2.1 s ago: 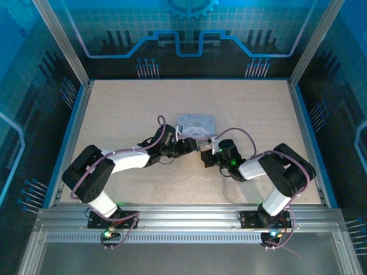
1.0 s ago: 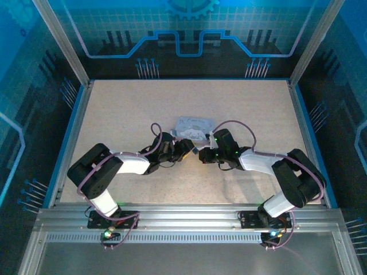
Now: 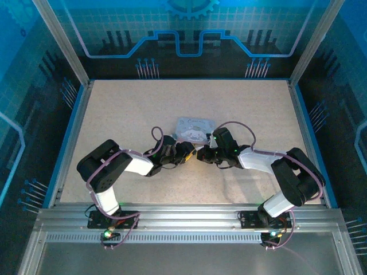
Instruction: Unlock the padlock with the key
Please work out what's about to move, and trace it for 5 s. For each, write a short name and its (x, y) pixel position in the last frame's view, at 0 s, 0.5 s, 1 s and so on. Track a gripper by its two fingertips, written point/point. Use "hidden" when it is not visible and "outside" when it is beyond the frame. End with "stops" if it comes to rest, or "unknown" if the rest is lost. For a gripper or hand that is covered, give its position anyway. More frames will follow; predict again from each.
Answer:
robot's right gripper: (197, 156)/(197, 156) (196, 156)/(196, 156) (196, 155)/(199, 156) (205, 146)/(215, 145) (199, 157)/(213, 140) (201, 167)/(208, 147) (199, 170)/(203, 151) (196, 162)/(198, 154) (197, 157)/(198, 152) (197, 155)/(198, 153) (197, 152)/(197, 152)

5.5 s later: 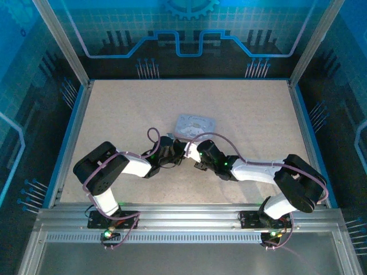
small blue padlock: hidden hidden (191, 147) (195, 147) (199, 149) (199, 150) stops
robot's left gripper: (191, 148)/(191, 148) (189, 148)/(190, 148) (186, 150)/(189, 144) (166, 143)/(174, 135) (159, 130)/(174, 123) (172, 124)/(187, 120) (172, 129)/(184, 125) (170, 132)/(182, 129) (167, 138)/(178, 134) (166, 140)/(177, 136) (167, 140)/(177, 136)
robot's right gripper: (196, 152)/(196, 152) (195, 152)/(195, 152) (195, 153)/(195, 153) (201, 153)/(201, 153) (204, 154)/(204, 154) (204, 156)/(204, 156) (204, 157)/(206, 157) (207, 151)/(211, 151) (205, 138)/(209, 138) (205, 139)/(211, 139) (197, 147)/(203, 147)

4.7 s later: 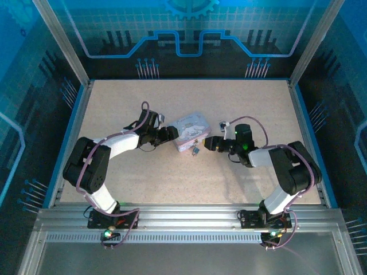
small blue padlock: (196, 150) (196, 150) (196, 150) (195, 150) (194, 150) (194, 150) (194, 151) (196, 149) (197, 146) (202, 142) (210, 149)
small silver key: (194, 155) (194, 155) (194, 155) (193, 155) (192, 154) (192, 155) (192, 155) (193, 153) (194, 150) (199, 147) (207, 154)
robot's left gripper: (166, 140)/(177, 136) (167, 140)/(177, 136) (167, 141)/(178, 137) (167, 141)/(178, 137) (167, 141)/(178, 137) (167, 141)/(178, 137) (166, 142)/(177, 137) (166, 142)/(177, 138) (166, 142)/(177, 138) (164, 143)/(176, 138) (152, 128)/(167, 124)
robot's right gripper: (203, 141)/(209, 141) (194, 145)/(200, 145) (193, 144)/(198, 145) (193, 145)/(197, 145) (194, 145)/(197, 146) (195, 147)/(196, 147) (196, 147)/(196, 147) (198, 145)/(198, 145) (200, 142)/(200, 142) (205, 138)/(205, 138) (214, 139)/(214, 139)

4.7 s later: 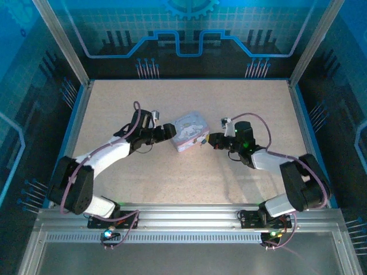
small blue padlock: (205, 140) (214, 155) (221, 167) (218, 170) (215, 172) stops
small silver key: (201, 145) (211, 160) (218, 172) (216, 175) (213, 178) stops
robot's left gripper: (162, 136)/(174, 132) (143, 127)/(161, 124) (133, 126)/(151, 123) (133, 127)/(151, 124) (133, 126)/(151, 124) (132, 126)/(151, 124) (129, 126)/(148, 123) (117, 123)/(139, 120) (113, 126)/(135, 125) (118, 128)/(139, 128) (121, 132)/(140, 133)
robot's right gripper: (207, 137)/(207, 137) (219, 140)/(219, 140) (222, 166)/(222, 166) (217, 172)/(217, 172) (214, 170)/(214, 170) (212, 168)/(215, 169) (226, 143)/(234, 143) (246, 137)/(268, 136) (250, 143)/(271, 143) (246, 136)/(267, 135) (242, 132)/(262, 131)

